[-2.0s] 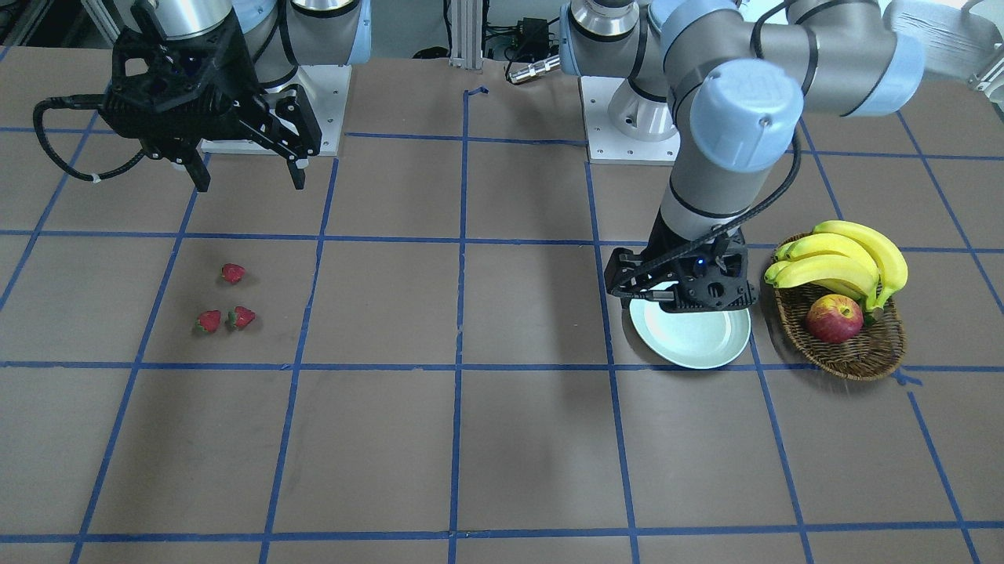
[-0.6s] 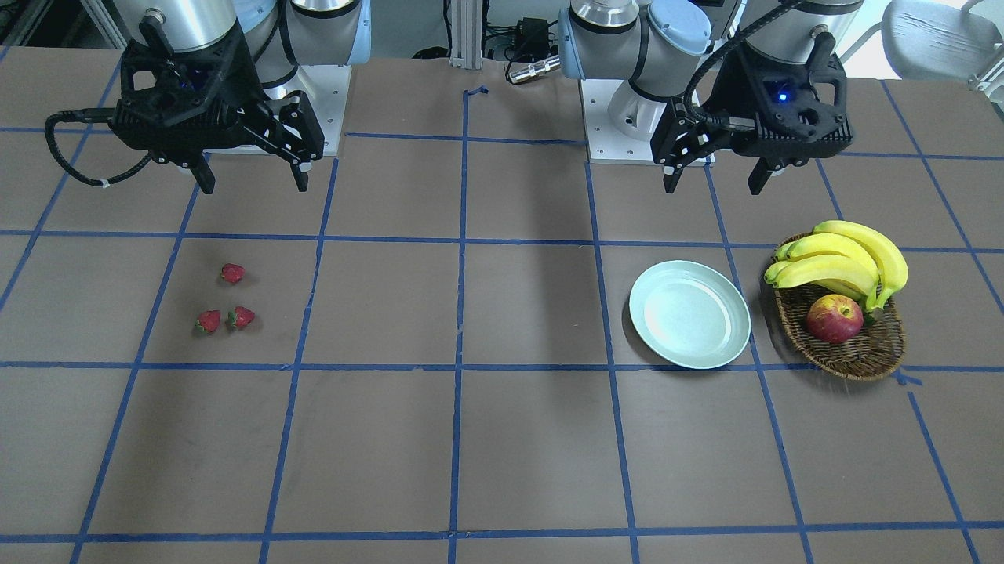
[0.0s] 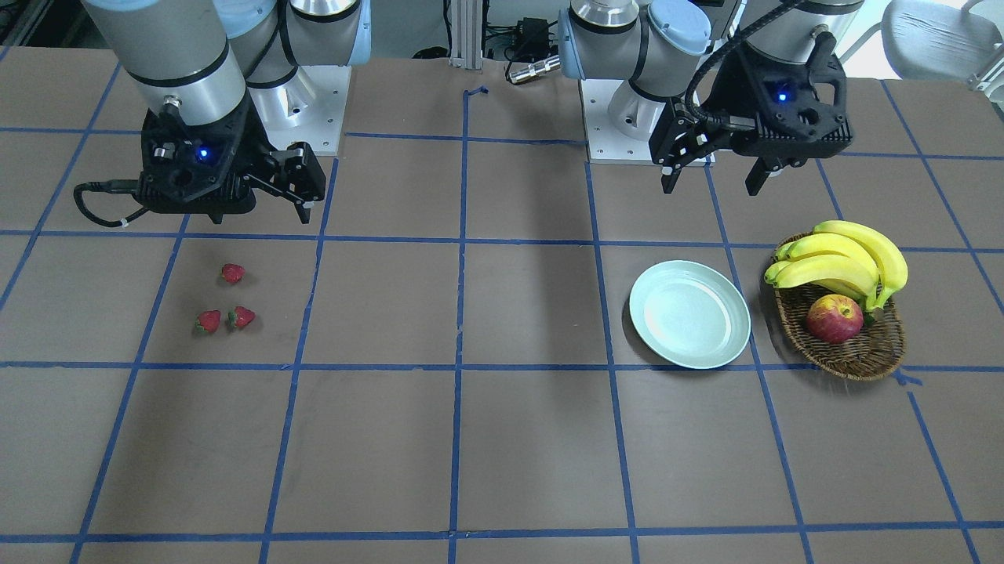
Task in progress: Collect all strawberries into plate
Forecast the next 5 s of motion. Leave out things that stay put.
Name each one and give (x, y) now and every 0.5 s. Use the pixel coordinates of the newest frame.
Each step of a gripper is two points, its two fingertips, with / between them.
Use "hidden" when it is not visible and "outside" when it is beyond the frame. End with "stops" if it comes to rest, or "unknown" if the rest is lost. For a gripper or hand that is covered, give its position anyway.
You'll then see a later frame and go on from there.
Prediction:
red strawberry: (232, 274) (232, 274) hidden hidden hidden (235, 274) (255, 277) (345, 295) (435, 313) (480, 333) (491, 353)
robot's right gripper: (305, 217)/(225, 217) (320, 258)/(251, 255) (279, 284)/(219, 283) (258, 280)/(203, 289) (262, 268)/(211, 279) (250, 272)/(227, 277) (267, 277)/(243, 280) (360, 293)/(336, 294) (463, 312)/(439, 311) (497, 323)/(470, 320) (509, 321)/(457, 317)

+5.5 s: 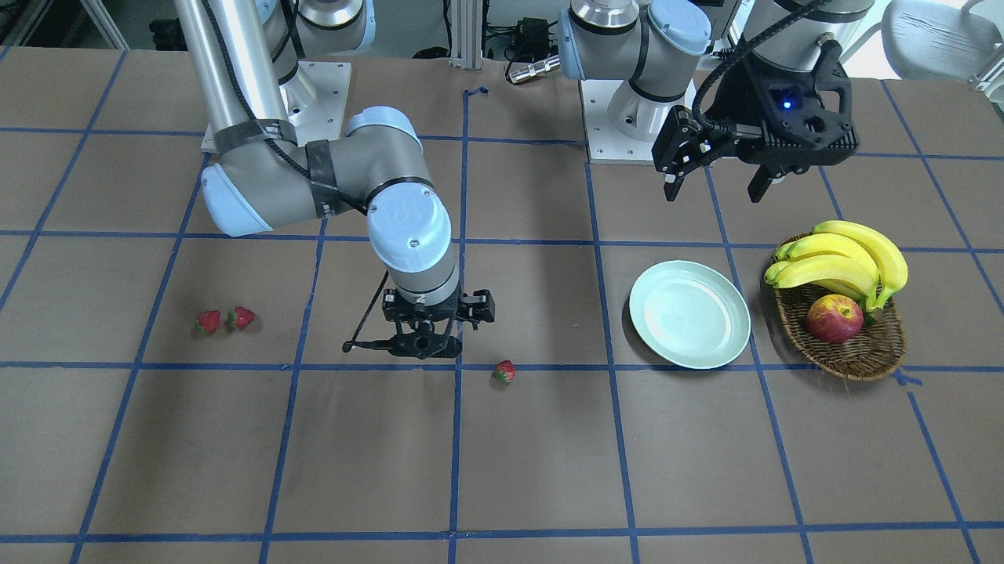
robot's left gripper: (748, 196)/(672, 195) (732, 234)/(658, 233) (644, 324)/(581, 320) (575, 376)/(519, 368) (534, 381)/(483, 376) (523, 378)/(477, 372) (509, 376)/(490, 373) (560, 370)/(540, 368) (690, 344)/(669, 343) (718, 333)/(700, 333) (730, 332)/(699, 331)
robot's right gripper: (477, 322)/(421, 321) (357, 309)/(298, 315) (255, 298)/(197, 313) (223, 299)/(171, 329) (233, 305)/(189, 340) (231, 313)/(203, 336) (224, 317)/(203, 332) (221, 302)/(197, 314) (313, 292)/(289, 299) (430, 297)/(406, 298) (499, 308)/(476, 306)

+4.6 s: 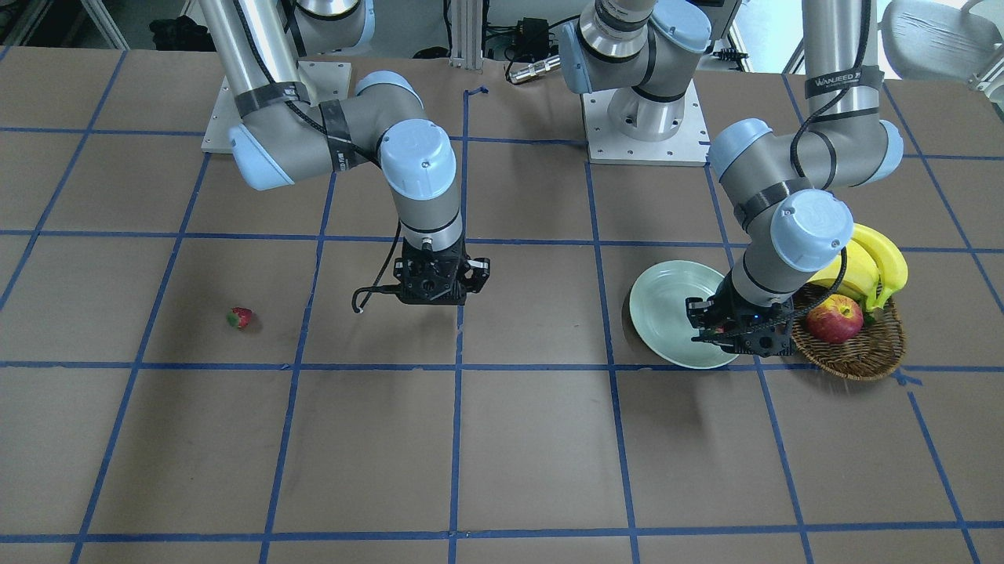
red strawberry: (240, 318) (240, 318) (240, 318) (240, 318) hidden hidden (240, 318) (245, 315) (246, 313) (287, 313) (360, 312)
robot's left gripper: (720, 333)/(701, 332) (740, 332)/(697, 331) (754, 338)/(697, 337) (719, 345)/(660, 346) (618, 329)/(567, 348) (553, 309)/(512, 340) (533, 309)/(497, 338) (520, 318)/(503, 330) (518, 319)/(504, 328) (564, 328)/(548, 334) (687, 328)/(669, 331)
robot's right gripper: (458, 299)/(434, 299) (506, 310)/(483, 308) (517, 312)/(477, 308) (478, 316)/(422, 315) (361, 307)/(302, 315) (293, 301)/(238, 321) (276, 300)/(228, 327) (270, 301)/(235, 325) (260, 306)/(241, 319) (278, 306)/(258, 316) (380, 308)/(358, 314)

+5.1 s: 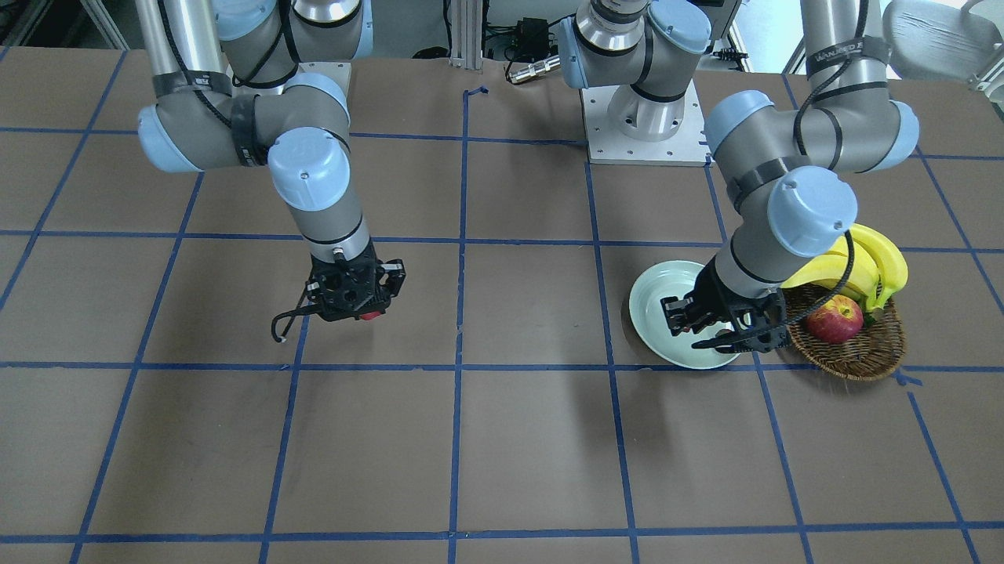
red strawberry: (369, 312) hidden hidden (507, 340) (507, 340) (507, 340) (507, 340) (507, 341) (508, 341) (525, 339) (556, 335)
robot's left gripper: (697, 327)/(680, 329) (736, 326)/(717, 326) (749, 323)/(709, 324) (712, 329)/(668, 329) (672, 327)/(629, 330) (574, 327)/(533, 330) (534, 341)/(496, 343) (528, 341)/(491, 344) (525, 342)/(492, 345) (519, 343)/(496, 345) (532, 342)/(511, 342)
robot's right gripper: (394, 308)/(372, 313) (469, 311)/(448, 313) (514, 332)/(493, 333) (518, 323)/(472, 327) (432, 318)/(373, 325) (305, 311)/(241, 317) (273, 268)/(201, 273) (235, 191)/(148, 193) (247, 160)/(158, 167) (316, 182)/(228, 182) (289, 203)/(197, 208)

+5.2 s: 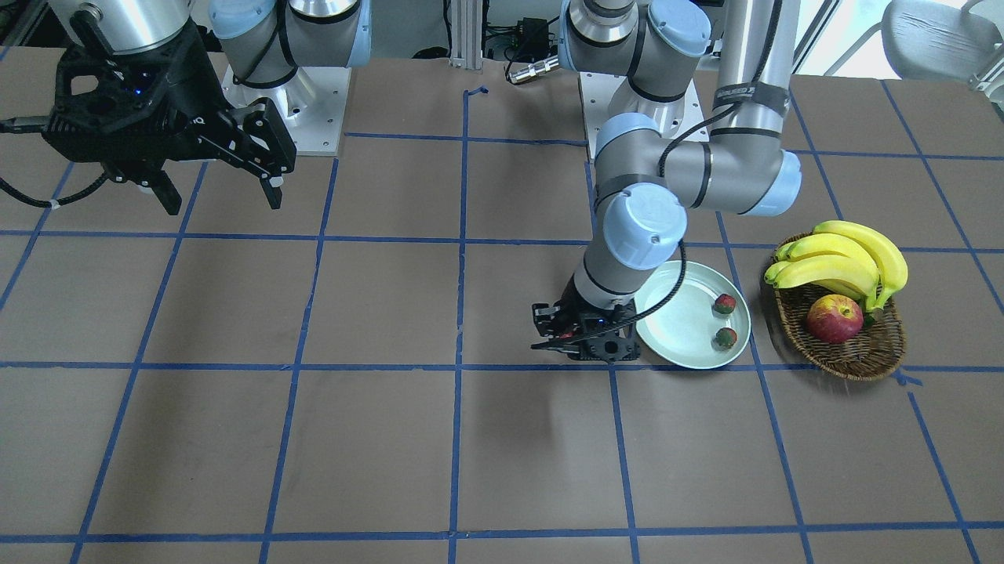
red strawberry: (568, 334) hidden hidden hidden (693, 318) stops
robot's left gripper: (568, 341)/(547, 341) (686, 329)/(665, 327) (699, 328)/(678, 325) (727, 332)/(679, 325) (730, 314)/(665, 308) (736, 246)/(661, 242) (746, 204)/(664, 201) (767, 188)/(688, 190) (766, 187)/(688, 190) (766, 190)/(687, 192) (762, 196)/(684, 198)

